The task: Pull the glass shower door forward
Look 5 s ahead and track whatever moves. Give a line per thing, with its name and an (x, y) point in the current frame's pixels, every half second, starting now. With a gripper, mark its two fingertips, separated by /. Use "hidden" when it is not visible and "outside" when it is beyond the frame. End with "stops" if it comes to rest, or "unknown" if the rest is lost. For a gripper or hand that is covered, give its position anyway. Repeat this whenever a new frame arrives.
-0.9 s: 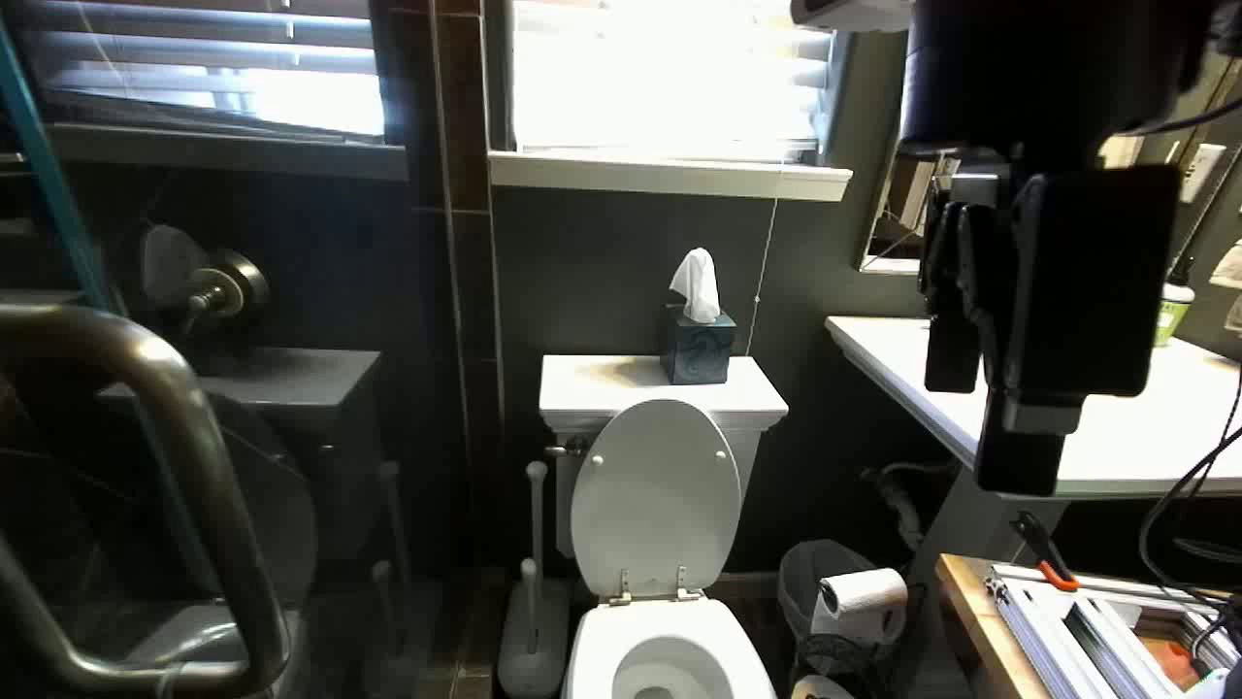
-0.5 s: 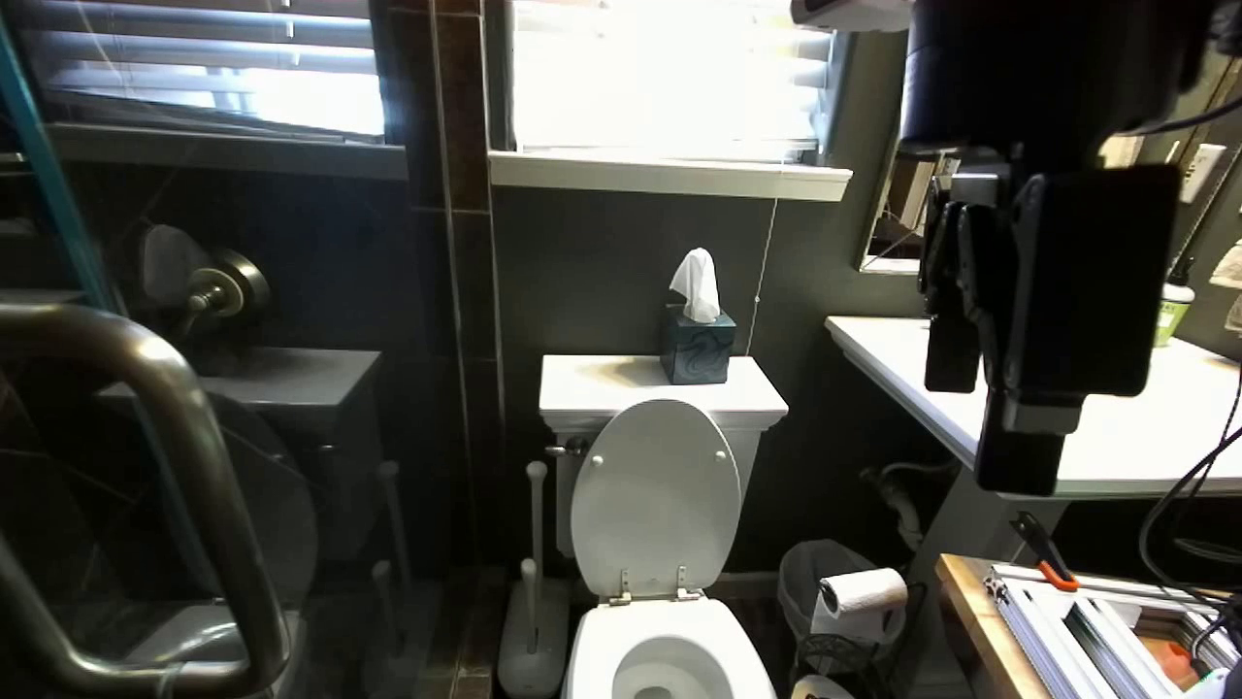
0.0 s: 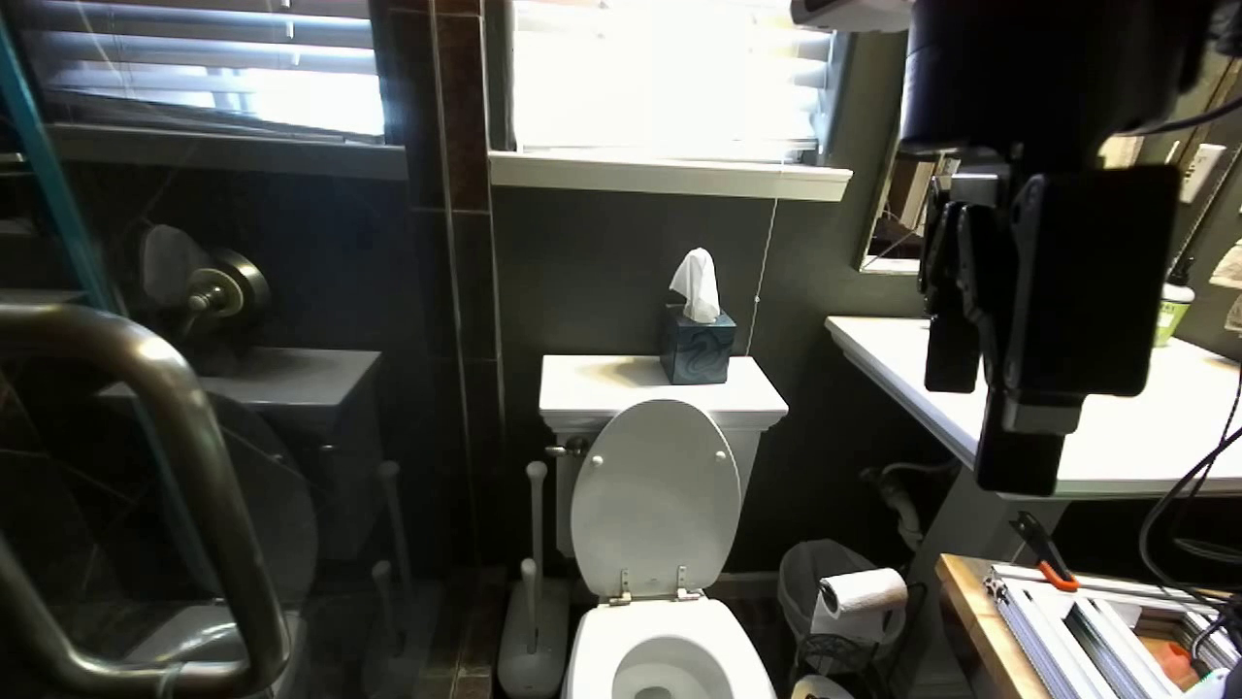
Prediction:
glass shower door with metal handle: (105, 485) (105, 485) (105, 485) (105, 485) (105, 485) (105, 485) (105, 485) (105, 485) (105, 485) (123, 469) (145, 449)
black robot gripper: (1015, 485)/(949, 386) (908, 451)/(872, 370) (846, 398)/(835, 334) (807, 362)/(811, 310) (757, 348)/(769, 295) (504, 308)/(558, 253) (259, 329)/(348, 273) (66, 379)/(176, 324) (64, 386)/(134, 348) (124, 392)/(176, 357) (192, 398)/(232, 363)

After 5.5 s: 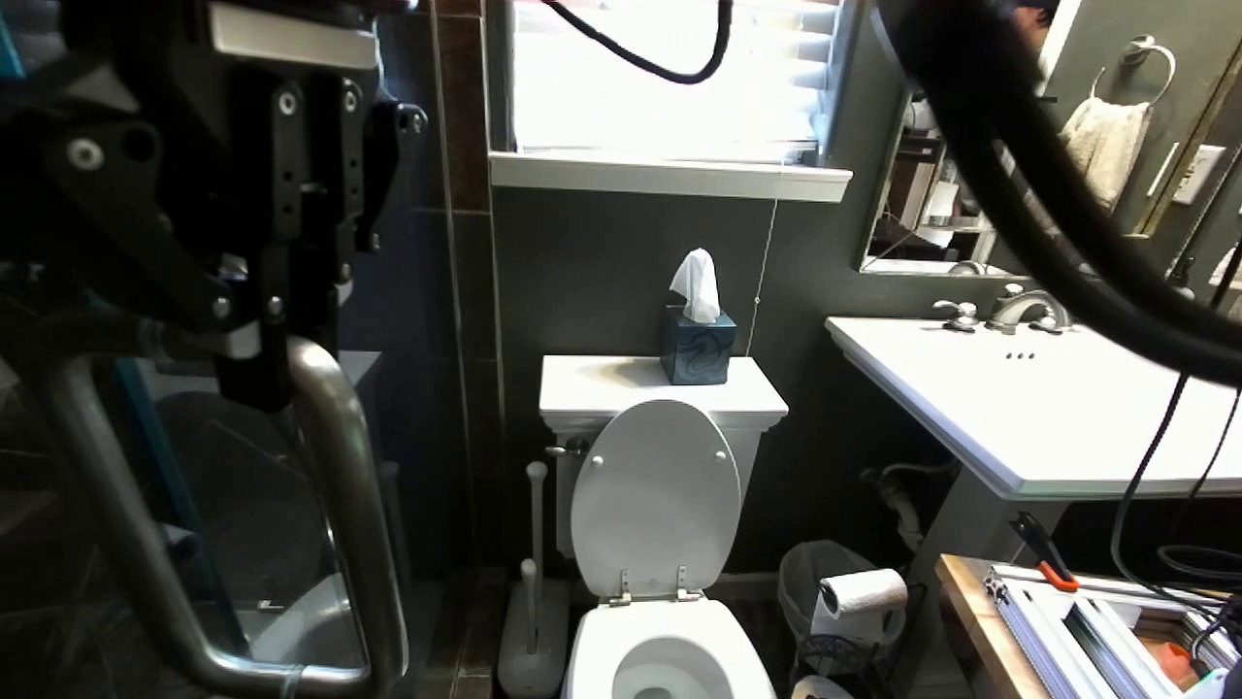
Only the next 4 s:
glass shower door with metal handle: (165, 431) (195, 409) (225, 387) (250, 375) (272, 369) (294, 363) (252, 369) (129, 423) (56, 556)
black robot gripper: (256, 404)/(283, 369) (340, 417)/(364, 378) (424, 430)/(445, 387) (504, 448)/(520, 400) (580, 471)/(591, 416) (656, 493)/(661, 432) (941, 532)/(897, 400) (1094, 356)/(973, 261) (1180, 63)/(980, 86)

